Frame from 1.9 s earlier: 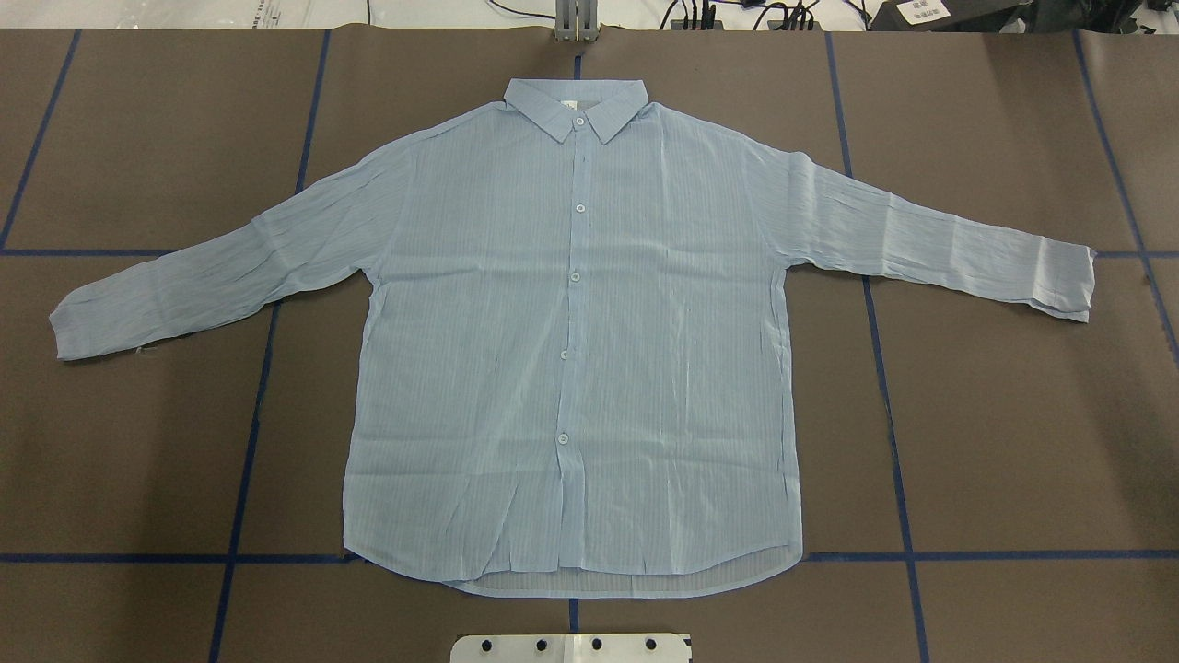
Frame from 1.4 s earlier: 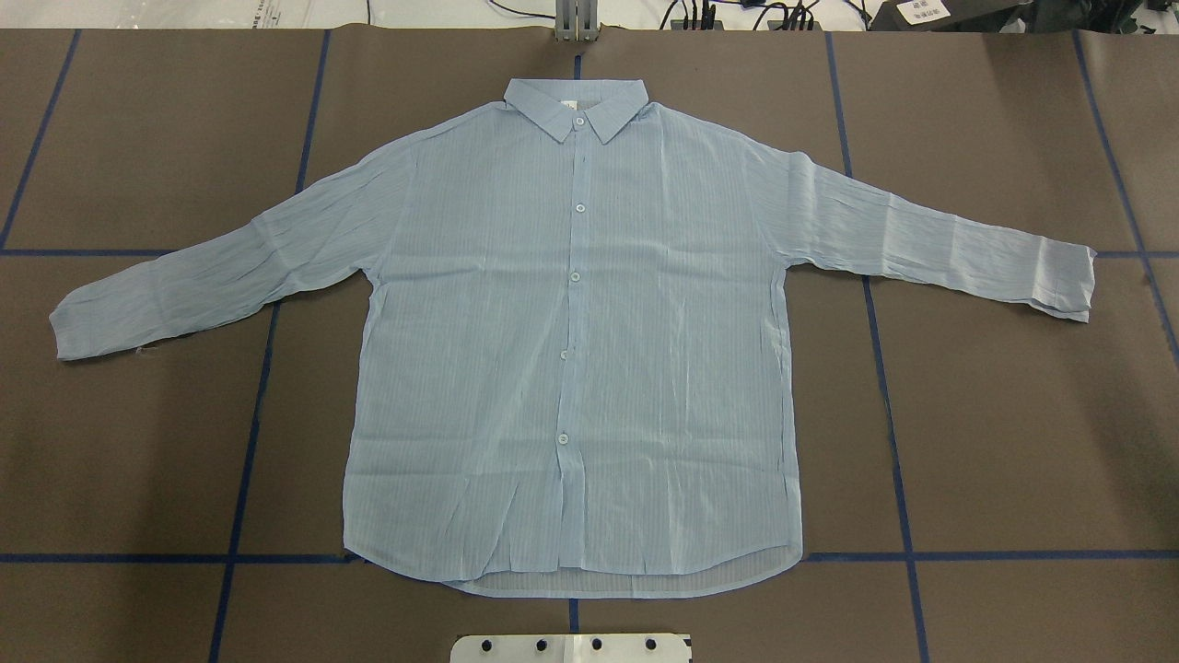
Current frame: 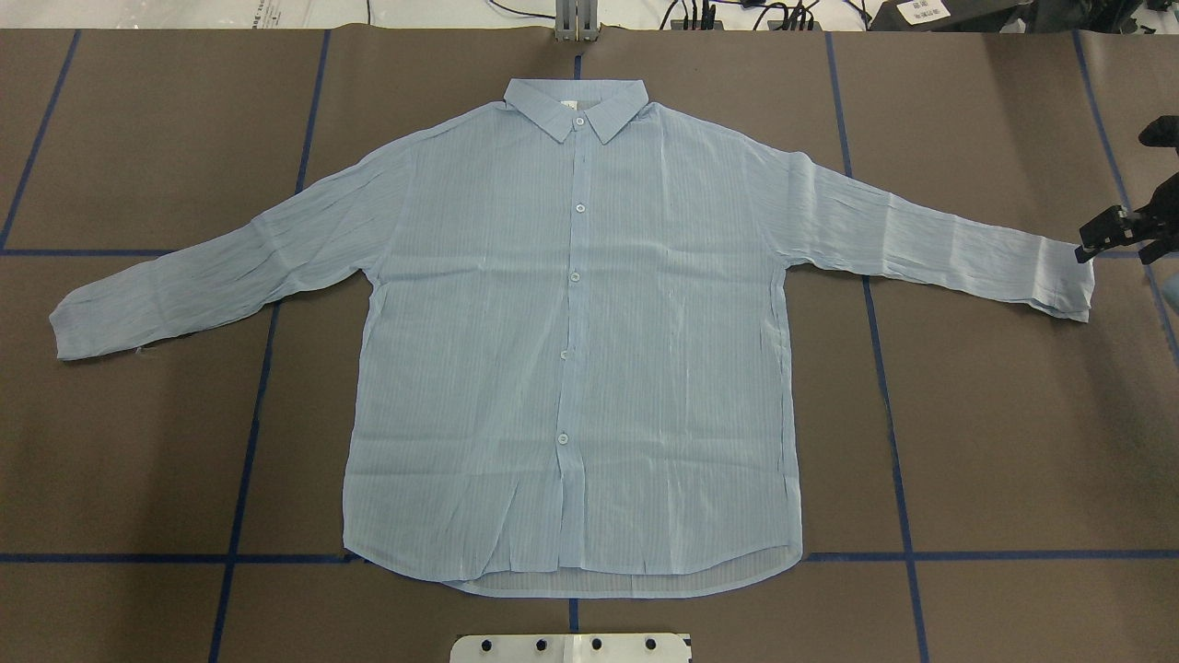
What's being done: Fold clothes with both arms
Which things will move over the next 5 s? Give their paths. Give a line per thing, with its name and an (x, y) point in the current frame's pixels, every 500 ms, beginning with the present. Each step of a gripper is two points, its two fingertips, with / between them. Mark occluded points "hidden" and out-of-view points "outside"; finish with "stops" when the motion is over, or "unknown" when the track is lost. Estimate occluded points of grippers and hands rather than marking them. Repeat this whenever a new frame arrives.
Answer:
light blue shirt: (575, 339) (575, 339) (575, 339) (575, 339) (575, 339) (575, 339) (575, 339) (560, 337) (545, 339) (538, 340) (532, 340)
robot's right gripper: (1082, 258)/(1142, 258) (1060, 258)/(1117, 262) (1056, 253)/(1109, 262) (1057, 253)/(1105, 262) (1063, 257)/(1098, 264) (1075, 261)/(1077, 261) (1054, 223)/(1054, 223) (956, 199)/(957, 199) (792, 175)/(792, 175) (630, 167)/(630, 167) (559, 187)/(560, 187)

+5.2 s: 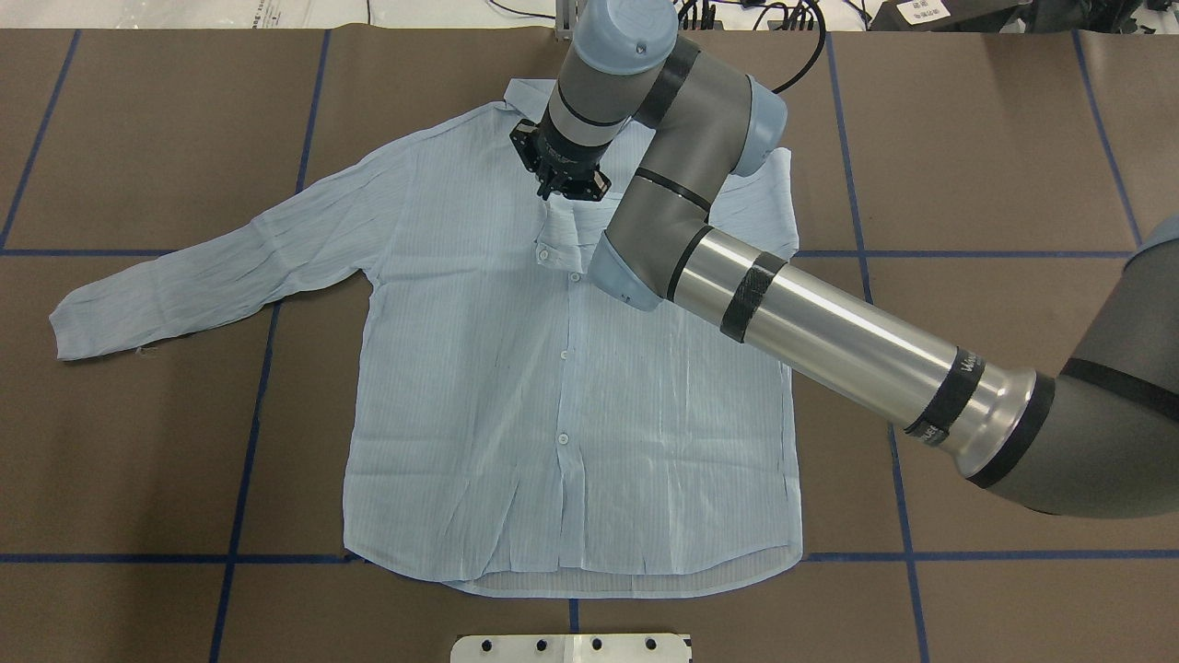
light blue shirt: (529, 341) (529, 341) (529, 341) (529, 341) (529, 341) (529, 341) (529, 341) (529, 341) (529, 341) (534, 341) (553, 342)
robot's left gripper: outside outside outside outside (3, 302)/(55, 313) (28, 303)/(81, 309) (46, 303)/(93, 308) (57, 309)/(89, 312) (59, 314)/(81, 316) (103, 286)/(104, 286) (287, 245)/(288, 244)
robot's right gripper: (547, 193)/(548, 193) (528, 198)/(532, 202) (503, 203)/(512, 210) (492, 187)/(526, 219) (551, 167)/(601, 218) (613, 164)/(663, 218) (618, 164)/(668, 217) (616, 163)/(666, 217) (616, 163)/(666, 217) (621, 162)/(671, 216) (684, 151)/(733, 206)

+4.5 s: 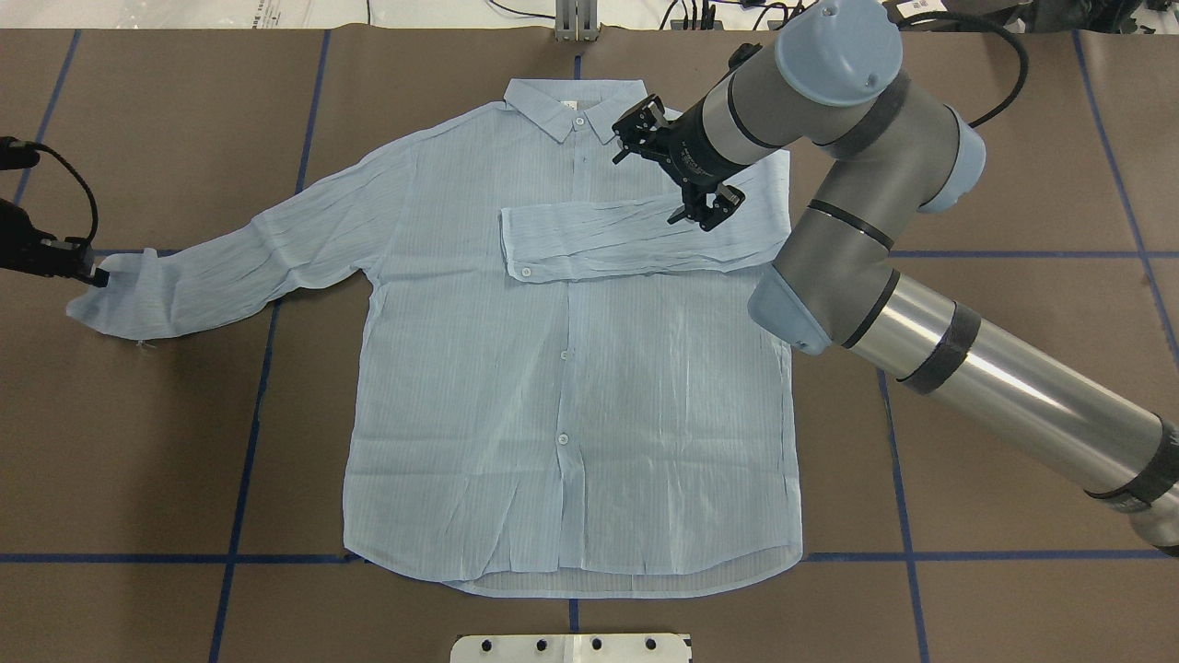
light blue shirt: (534, 341) (554, 342) (575, 346) stops
robot's left gripper: (111, 281)/(112, 281) (305, 245)/(306, 245) (554, 232)/(554, 231) (685, 249)/(685, 249) (694, 257)/(709, 248) (663, 270)/(724, 233) (560, 273)/(621, 242) (502, 230)/(562, 205) stops
robot's right gripper: (623, 161)/(673, 215) (691, 150)/(740, 205) (777, 146)/(828, 195) (847, 160)/(900, 205) (862, 164)/(915, 208) (807, 214)/(860, 260) (740, 379)/(796, 425) (749, 498)/(805, 543) (762, 524)/(812, 564) (778, 531)/(808, 556) (793, 540)/(796, 542)

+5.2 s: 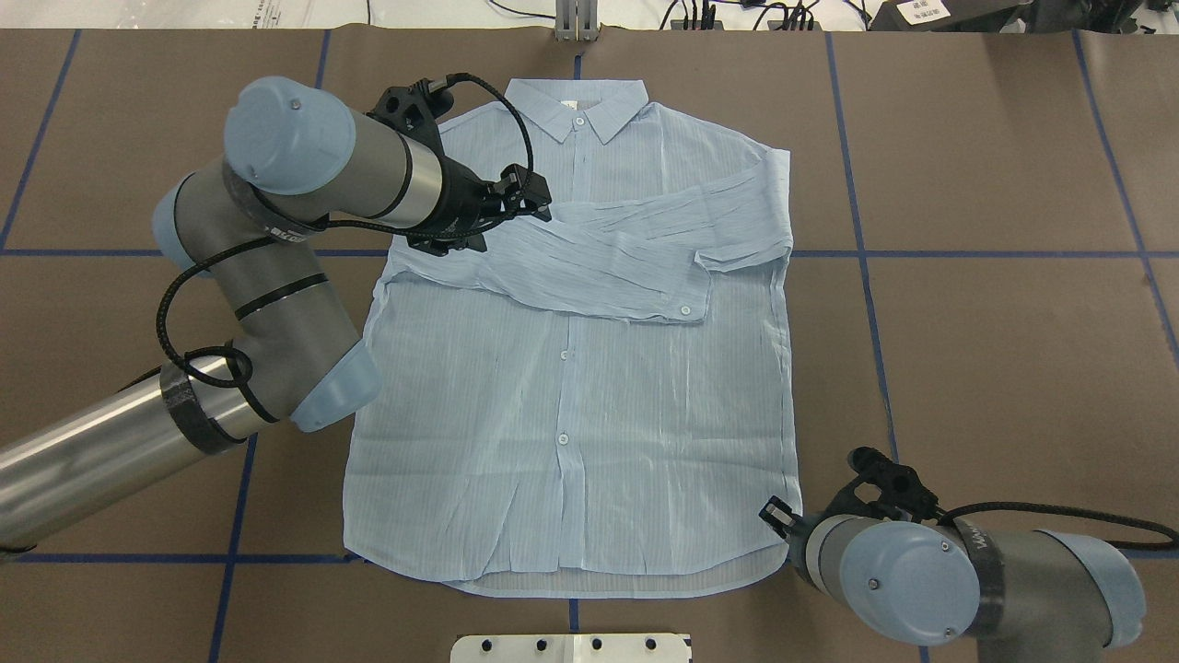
light blue shirt: (578, 348) (578, 348) (578, 348) (578, 348) (578, 348) (578, 348) (578, 348) (578, 348) (591, 374) (591, 348) (587, 310)
robot's left gripper: (485, 246)/(544, 219) (423, 371)/(485, 349) (365, 471)/(427, 454) (334, 516)/(395, 500) (335, 537)/(385, 523) (342, 541)/(367, 533) (343, 541)/(363, 535) (352, 540)/(352, 540) (360, 550)/(361, 550) (347, 482)/(347, 482) (349, 321)/(350, 320)
robot's right gripper: (794, 536)/(794, 536) (793, 534)/(793, 534) (793, 535)/(794, 535) (794, 535)/(794, 536) (793, 535)/(793, 536) (793, 535)/(794, 535) (793, 532)/(793, 533) (800, 530)/(800, 531) (849, 544)/(849, 544) (841, 487)/(841, 487) (827, 343)/(827, 343)

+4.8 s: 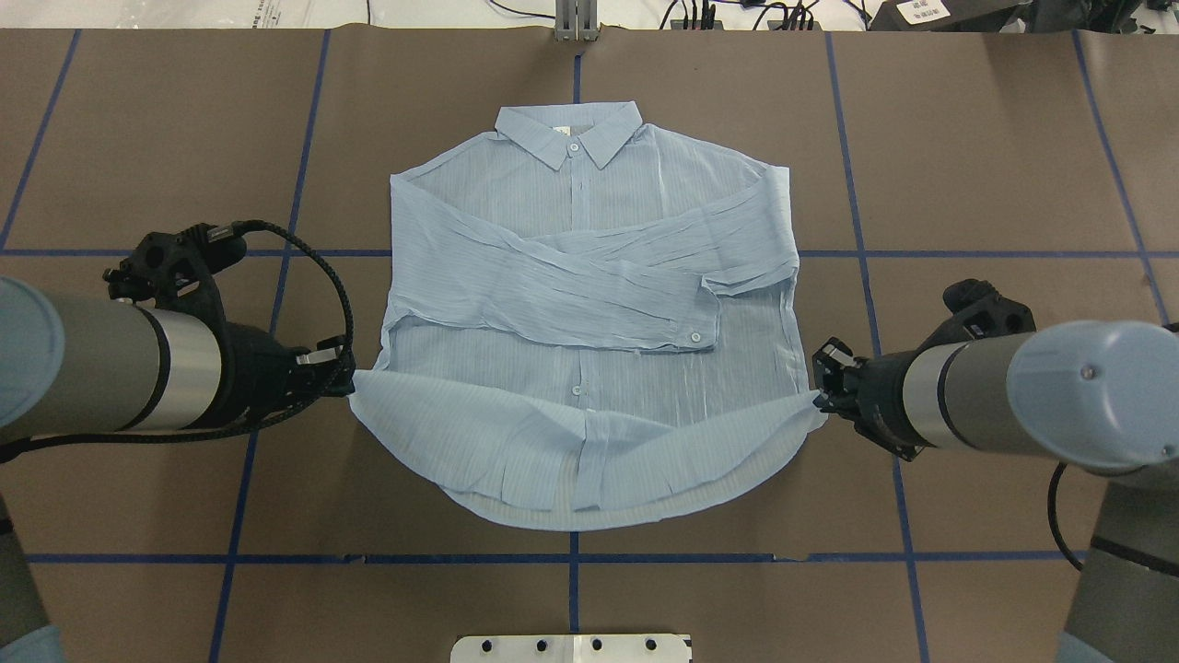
light blue shirt: (588, 320) (586, 292) (585, 264) (585, 249) stops
robot's left gripper: (348, 378)/(349, 378) (352, 253)/(352, 253) (370, 186)/(370, 186) (382, 163)/(382, 163) (386, 164)/(386, 164) (377, 168)/(397, 159) stops
robot's right gripper: (823, 397)/(823, 397) (812, 270)/(812, 270) (789, 193)/(789, 194) (782, 170)/(783, 171) (781, 171)/(781, 171) (760, 152)/(788, 177) (768, 196)/(816, 240) (767, 272)/(812, 318) (767, 287)/(811, 334) (769, 292)/(809, 342) (769, 306)/(801, 345)

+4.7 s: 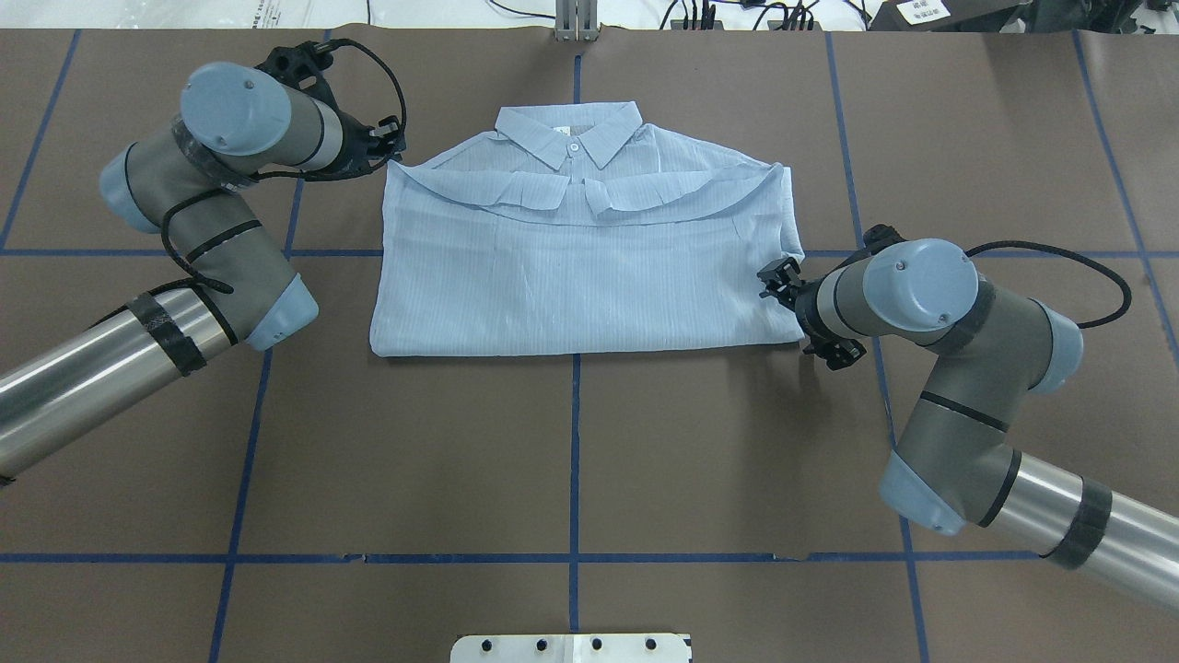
light blue shirt: (588, 243) (589, 244) (593, 247) (635, 290) (649, 317) (664, 361) (688, 426) stops
robot's left gripper: (371, 167)/(399, 155) (372, 167)/(399, 155) (372, 168)/(399, 156) (378, 164)/(405, 152) (391, 170)/(419, 157) (422, 269)/(465, 245) (442, 350)/(497, 312) (449, 383)/(505, 346) (450, 393)/(505, 360) (444, 397)/(491, 367) (454, 389)/(482, 370)
robot's right gripper: (768, 294)/(808, 345) (775, 319)/(795, 344) (800, 340)/(801, 340) (841, 405)/(842, 406) (823, 607)/(826, 610) (800, 605)/(856, 655) (800, 366)/(855, 431) (820, 305)/(873, 367) (817, 297)/(870, 357) stops

